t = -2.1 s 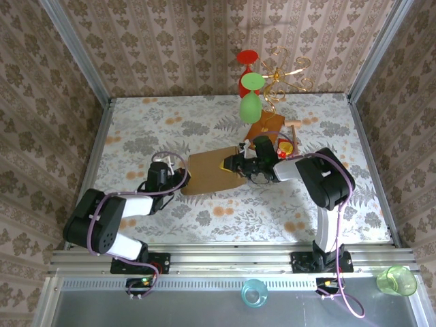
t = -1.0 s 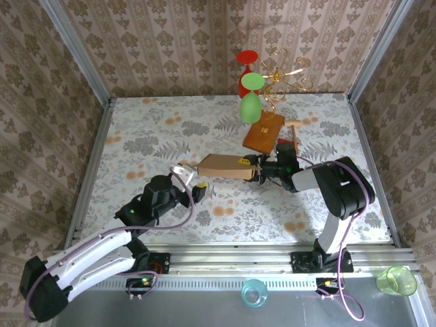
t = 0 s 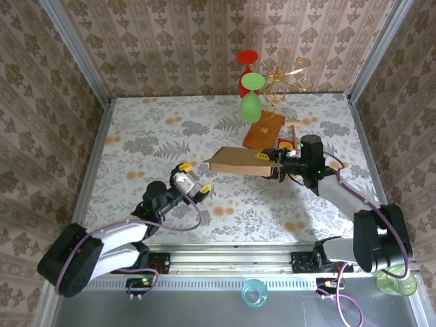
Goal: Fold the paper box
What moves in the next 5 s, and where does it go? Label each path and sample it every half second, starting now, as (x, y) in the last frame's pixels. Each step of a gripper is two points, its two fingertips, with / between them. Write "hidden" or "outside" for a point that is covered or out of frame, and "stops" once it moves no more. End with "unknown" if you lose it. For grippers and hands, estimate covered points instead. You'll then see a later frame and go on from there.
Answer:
brown cardboard box: (243, 162) (246, 164) (249, 164) (249, 171) (249, 172) (249, 171) (246, 171) (239, 173) (233, 174) (230, 173) (228, 173)
robot's left gripper: (192, 166)/(208, 183) (202, 155)/(215, 175) (210, 157)/(221, 179) (217, 162)/(225, 184) (224, 166)/(230, 186) (225, 169)/(230, 183) (226, 169)/(229, 182) (220, 169)/(224, 181) (215, 171)/(219, 180) (211, 172)/(216, 180) (209, 171)/(214, 179)
robot's right gripper: (256, 157)/(256, 167) (261, 157)/(261, 167) (260, 158)/(262, 168) (260, 163)/(263, 173) (260, 163)/(262, 173) (259, 162)/(261, 172) (260, 159)/(262, 173) (283, 139)/(283, 158) (279, 150)/(285, 155) (261, 156)/(274, 154) (251, 150)/(265, 144)

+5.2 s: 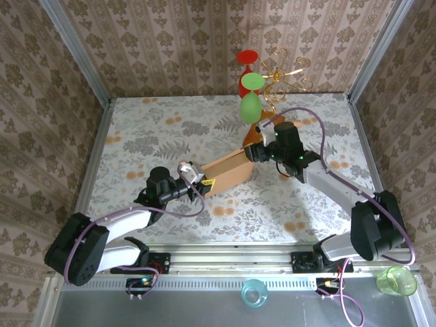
robot's left gripper: (209, 171)/(214, 179) (207, 170)/(212, 178) (207, 170)/(212, 178) (207, 171)/(212, 179) (206, 171)/(211, 179) (206, 171)/(211, 179) (206, 171)/(211, 179) (206, 171)/(211, 179) (205, 171)/(210, 179) (198, 172)/(207, 183) (190, 169)/(201, 176)
robot's right gripper: (246, 147)/(260, 140) (241, 151)/(252, 145) (248, 148)/(256, 142) (252, 146)/(258, 141) (252, 148)/(254, 145) (251, 147)/(251, 147) (250, 148)/(250, 148) (251, 149)/(251, 149) (251, 151)/(251, 151) (254, 152)/(254, 152) (250, 153)/(250, 153)

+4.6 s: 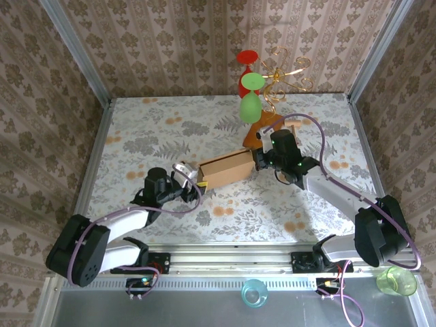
robot's left gripper: (196, 172)/(206, 182) (185, 167)/(196, 173) (178, 161)/(191, 163) (185, 161)/(196, 165) (189, 162)/(197, 165) (191, 163)/(194, 164) (192, 165)/(192, 165) (193, 166)/(193, 166) (192, 168)/(197, 167) (192, 169)/(195, 168) (191, 167)/(192, 167)
robot's right gripper: (254, 152)/(254, 152) (250, 153)/(250, 153) (248, 152)/(248, 152) (247, 151)/(247, 151) stops

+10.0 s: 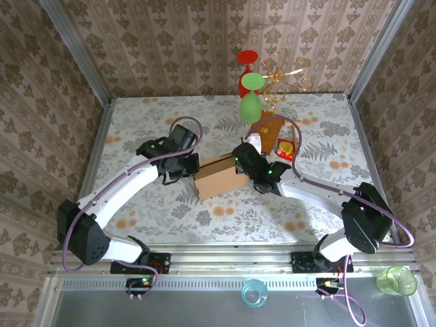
robot's left gripper: (193, 171)/(194, 171) (194, 172)/(194, 172) (194, 173)/(194, 173) (194, 173)/(194, 173) (194, 173)/(194, 173) (194, 175)/(194, 175) (193, 176)/(193, 176) (194, 176)/(194, 176) (194, 177)/(194, 177) (193, 180)/(198, 179) (187, 177)/(198, 174)
robot's right gripper: (245, 156)/(245, 156) (246, 156)/(246, 156) (245, 156)/(245, 156) (246, 156)/(246, 156) (246, 156)/(246, 156) (246, 160)/(249, 159) (245, 160)/(257, 161) (253, 152)/(263, 165) (243, 155)/(249, 171) (245, 156)/(249, 168) (244, 156)/(247, 167)

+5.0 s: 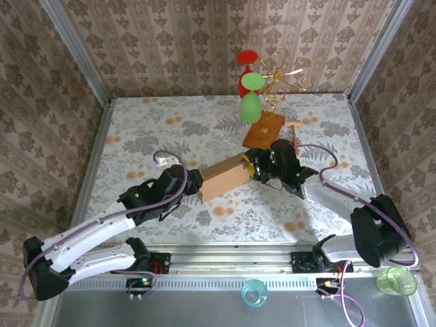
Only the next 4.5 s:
robot's left gripper: (187, 178)/(198, 174) (193, 181)/(203, 176) (191, 181)/(198, 175) (197, 179)/(199, 177) (198, 178)/(199, 177) (202, 184)/(206, 183) (199, 195)/(206, 193) (140, 178)/(165, 169) (117, 182)/(142, 178) (124, 167)/(148, 164)
robot's right gripper: (244, 156)/(247, 167) (244, 158)/(247, 167) (245, 159)/(247, 166) (246, 158)/(247, 163) (247, 158)/(248, 162) (252, 162)/(254, 165) (269, 185)/(276, 194) (305, 159)/(327, 172) (297, 159)/(322, 161) (294, 153)/(318, 154)

